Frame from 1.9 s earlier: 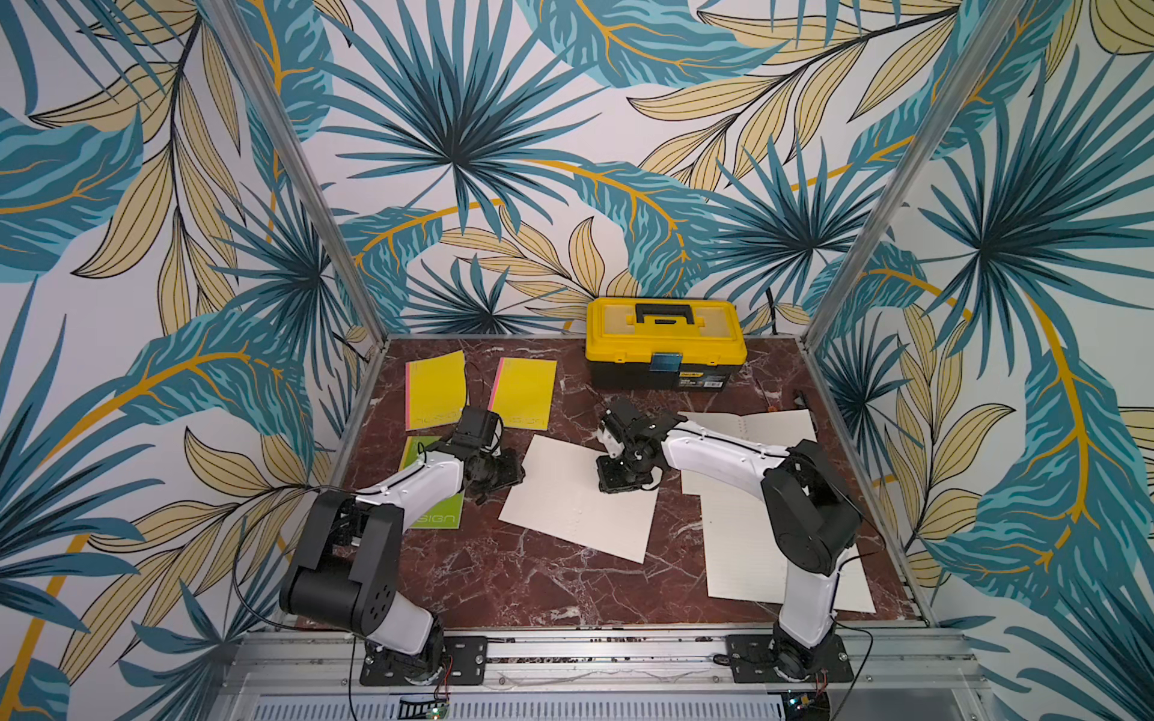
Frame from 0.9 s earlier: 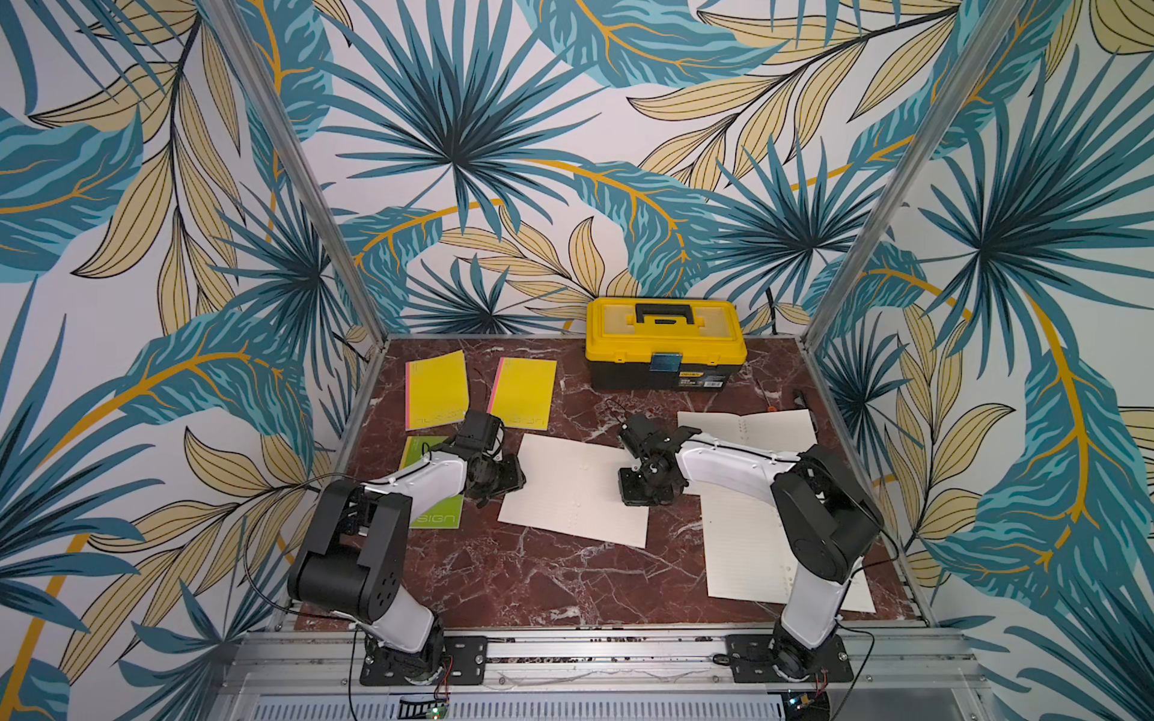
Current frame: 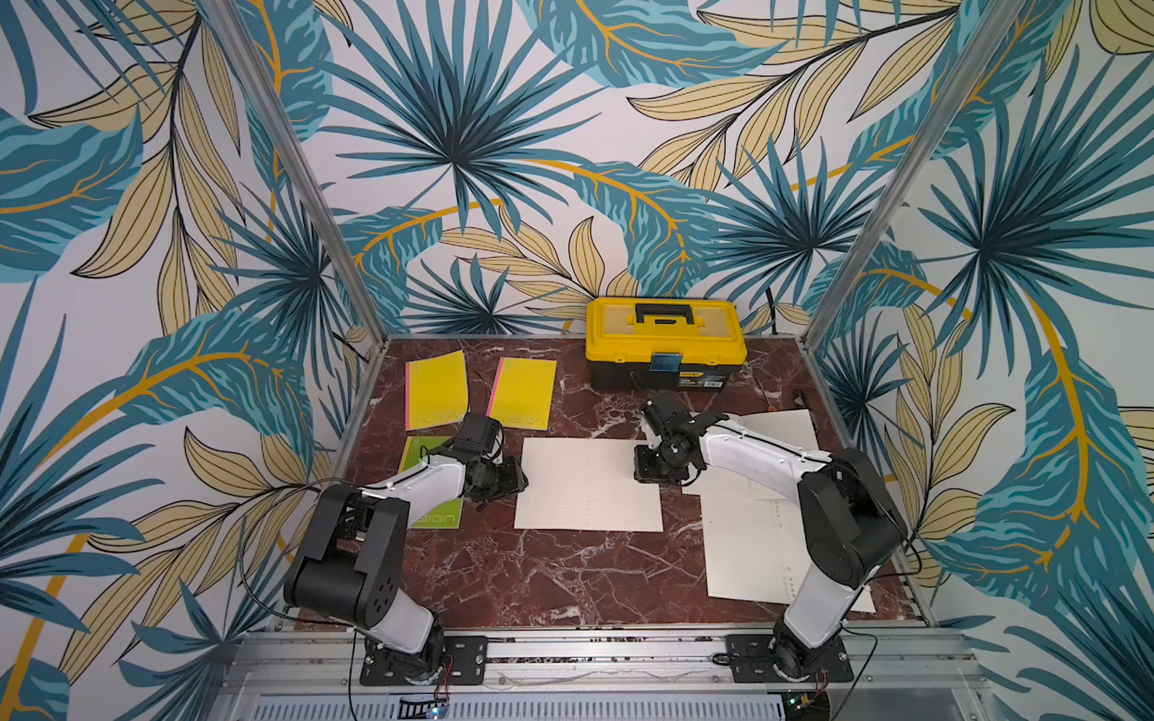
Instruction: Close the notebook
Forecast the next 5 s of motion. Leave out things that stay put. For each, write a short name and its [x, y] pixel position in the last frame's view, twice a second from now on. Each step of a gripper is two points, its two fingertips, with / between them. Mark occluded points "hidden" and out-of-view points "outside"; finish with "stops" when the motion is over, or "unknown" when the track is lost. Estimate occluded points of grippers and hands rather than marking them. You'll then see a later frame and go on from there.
robot's left gripper: [508, 489]/[526, 483] [511, 488]/[529, 482] [513, 487]/[531, 481] [520, 483]/[537, 477] [537, 479]/[553, 474] [559, 480]/[573, 476] [572, 480]/[585, 476] [588, 472]/[601, 470] [595, 468]/[607, 466] [608, 456]/[617, 454] [599, 439]/[611, 440]

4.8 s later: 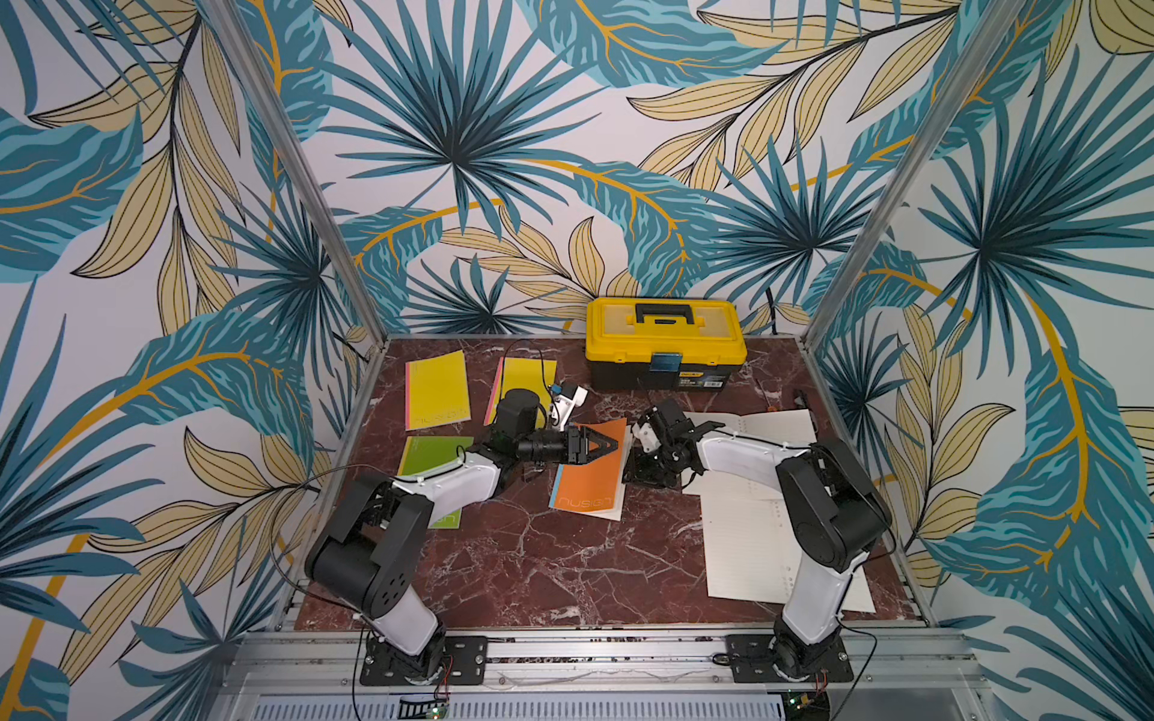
orange notebook: [590, 469] [590, 469] [590, 469] [590, 469] [590, 470] [590, 470] [588, 470] [578, 475] [560, 483] [544, 488] [531, 484]
robot's left gripper: [607, 446]/[617, 445] [573, 446]/[591, 446] [554, 464]/[574, 462] [553, 466]/[573, 464] [553, 469]/[572, 468] [551, 476]/[568, 474] [553, 477]/[568, 476] [548, 479]/[562, 478] [524, 499]/[540, 497] [508, 507]/[525, 504] [494, 501]/[511, 496]
robot's right gripper: [622, 481]/[633, 483] [635, 486]/[649, 489] [643, 483]/[663, 486] [626, 472]/[648, 475] [622, 475]/[638, 477] [622, 481]/[632, 482] [619, 482]/[626, 483] [610, 485]/[617, 485] [587, 493]/[593, 493] [570, 494]/[577, 494] [557, 490]/[563, 490]

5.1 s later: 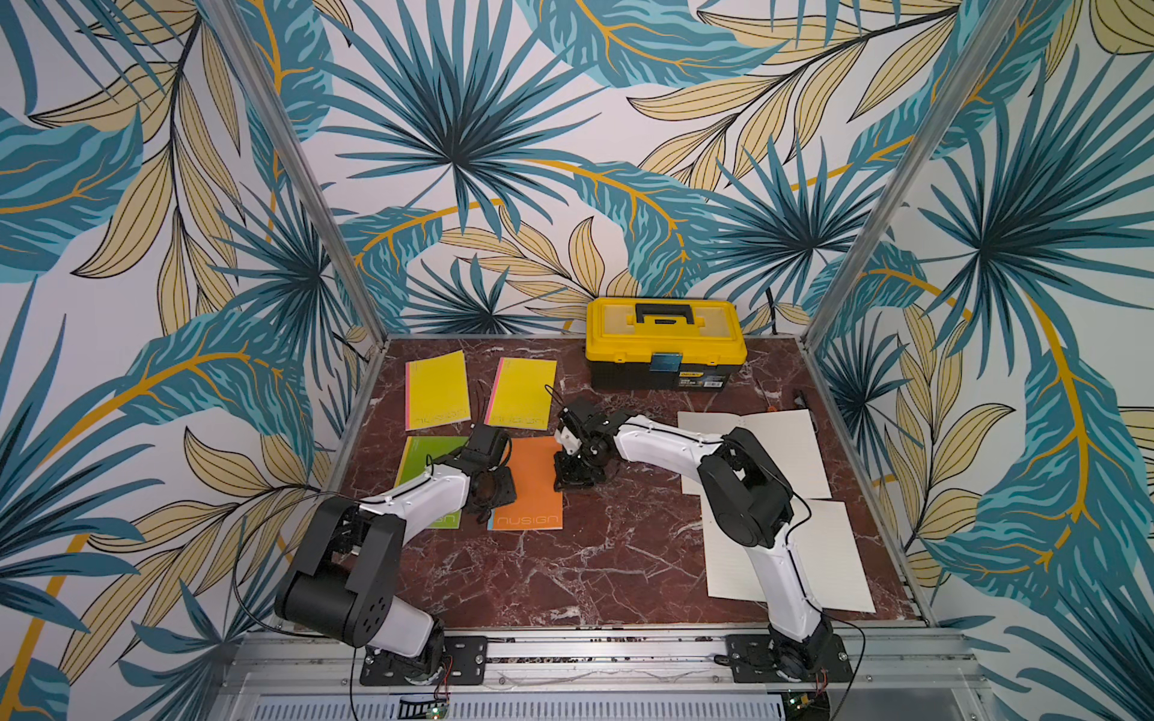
robot's left gripper: [492, 499]/[509, 494] [482, 493]/[500, 488] [481, 494]/[501, 488] [483, 484]/[503, 479] [508, 470]/[527, 467] [549, 460]/[568, 459] [587, 461]/[605, 462] stops
robot's right gripper: [555, 489]/[561, 489] [545, 487]/[552, 487] [542, 487]/[552, 487] [544, 480]/[556, 479] [569, 470]/[580, 470] [637, 451]/[648, 453] [704, 443]/[718, 448] [729, 455]/[744, 460] [732, 461]/[746, 466] [731, 462]/[745, 468] [718, 462]/[732, 466]

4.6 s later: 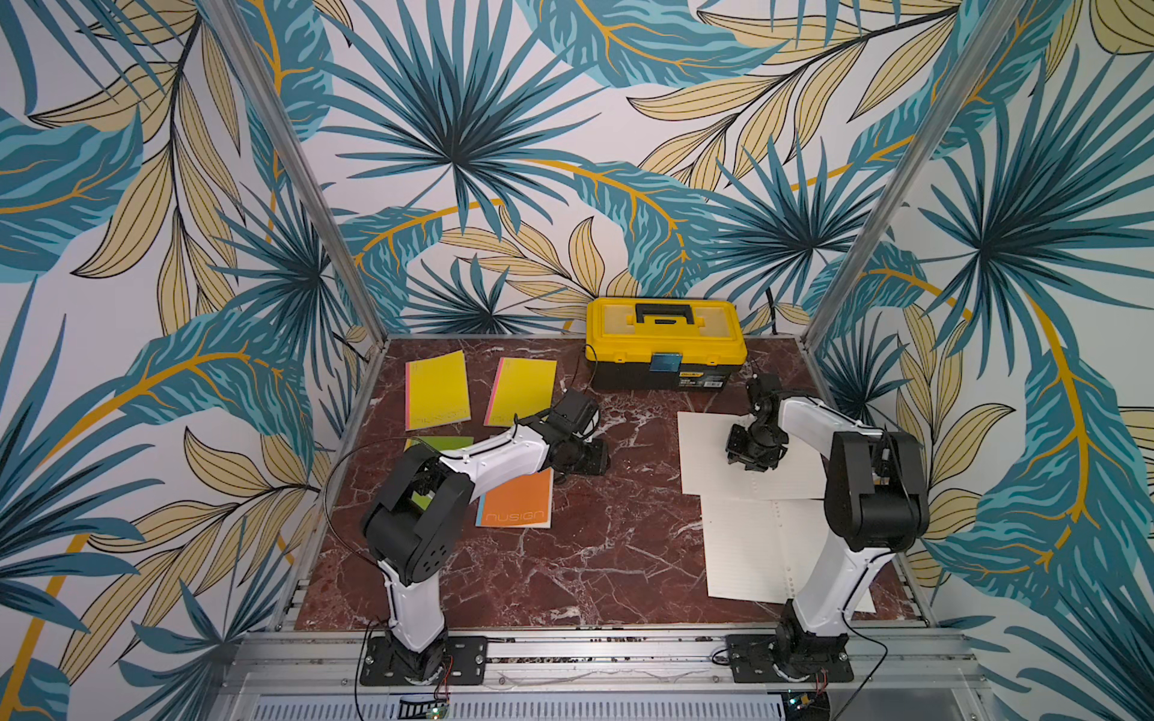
purple notebook: [752, 454] [748, 454] [745, 454] [745, 454] [745, 454] [745, 454] [737, 453] [709, 450] [676, 449] [665, 450] [662, 446]
robot's right gripper: [730, 462]/[744, 468] [715, 461]/[729, 466] [707, 458]/[722, 462] [766, 430]/[795, 445] [802, 439]/[832, 462] [801, 440]/[823, 463] [795, 435]/[809, 452] [767, 433]/[778, 443] [730, 436]/[740, 443] [720, 444]/[729, 450] [712, 433]/[720, 438]

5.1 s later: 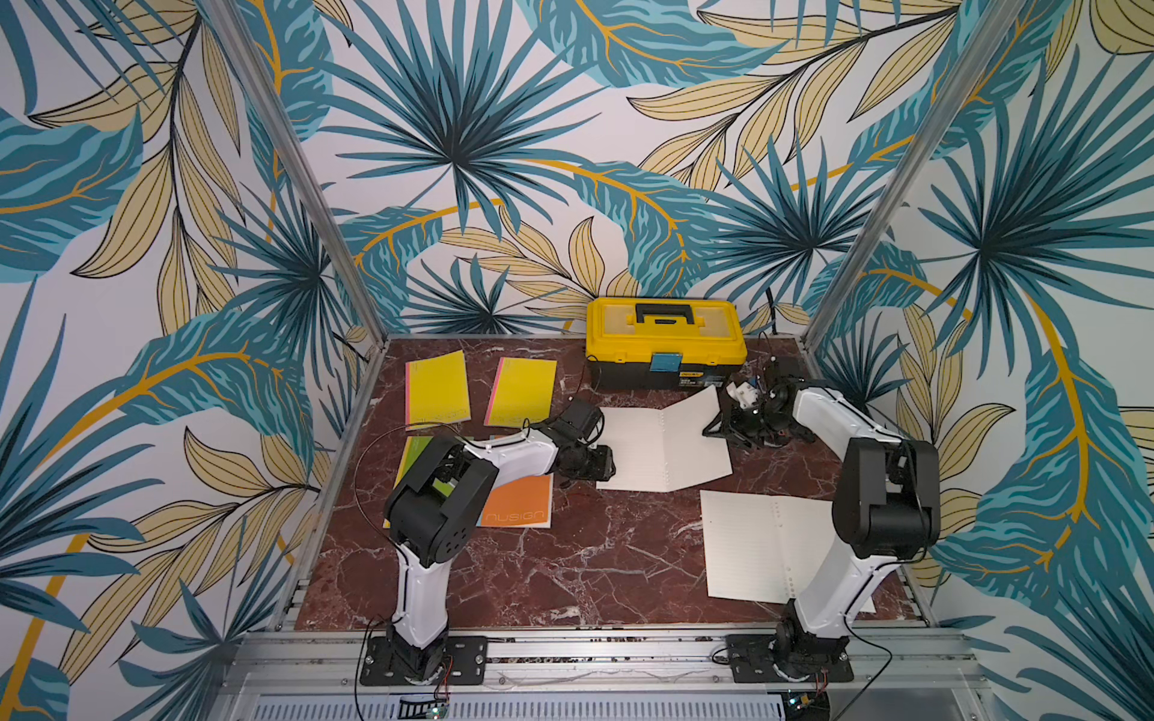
purple notebook: [662, 445] [644, 444] [636, 444] [635, 447] [637, 449] [637, 449] [637, 449] [636, 449] stops
robot's right gripper: [704, 433]/[712, 438] [669, 426]/[679, 431] [639, 423]/[653, 430] [637, 430]/[652, 437] [648, 449]/[666, 456] [659, 451]/[677, 457] [658, 456]/[677, 462] [656, 455]/[674, 461] [649, 451]/[666, 459] [647, 443]/[662, 454] [647, 440]/[661, 450]

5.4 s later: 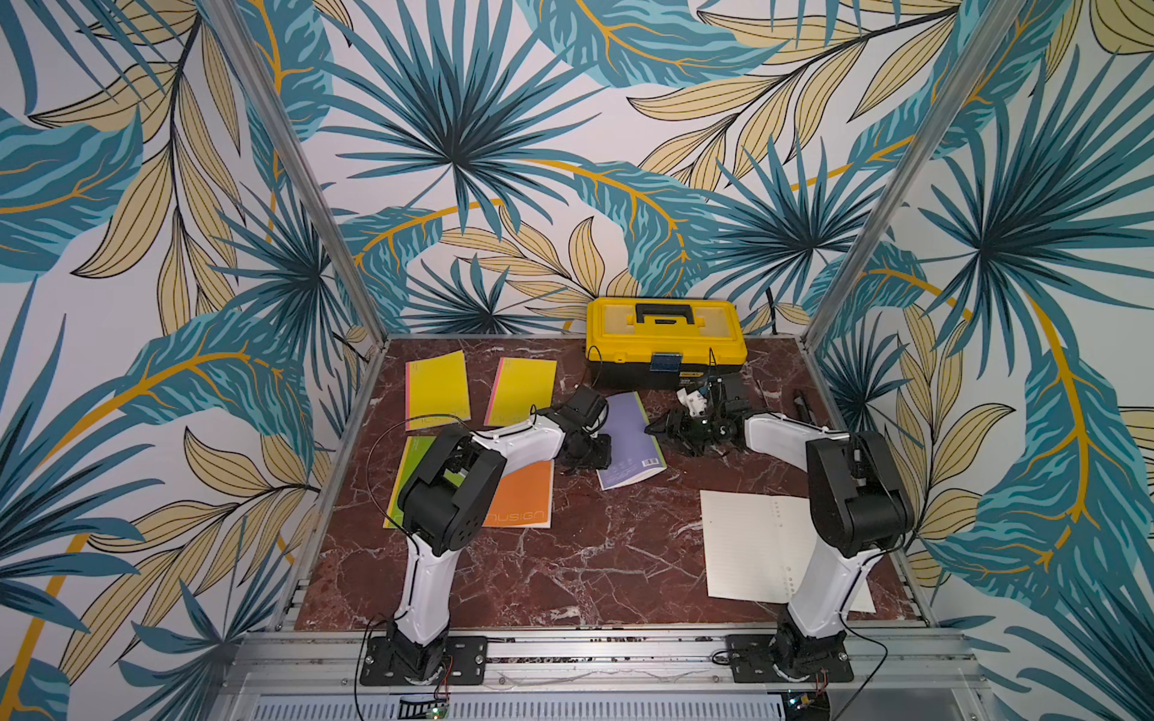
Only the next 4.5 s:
purple notebook: [626, 440] [626, 440] [626, 442] [625, 447] [622, 450] [619, 454] [617, 454] [613, 448] [607, 444] [602, 442]
robot's right gripper: [645, 430]/[656, 441] [643, 427]/[654, 438] [645, 437]/[657, 447] [645, 446]/[657, 455] [647, 460]/[655, 465] [650, 468]/[652, 469] [648, 470]/[651, 472] [643, 454]/[646, 456] [616, 441]/[619, 443] [606, 443]/[608, 446]

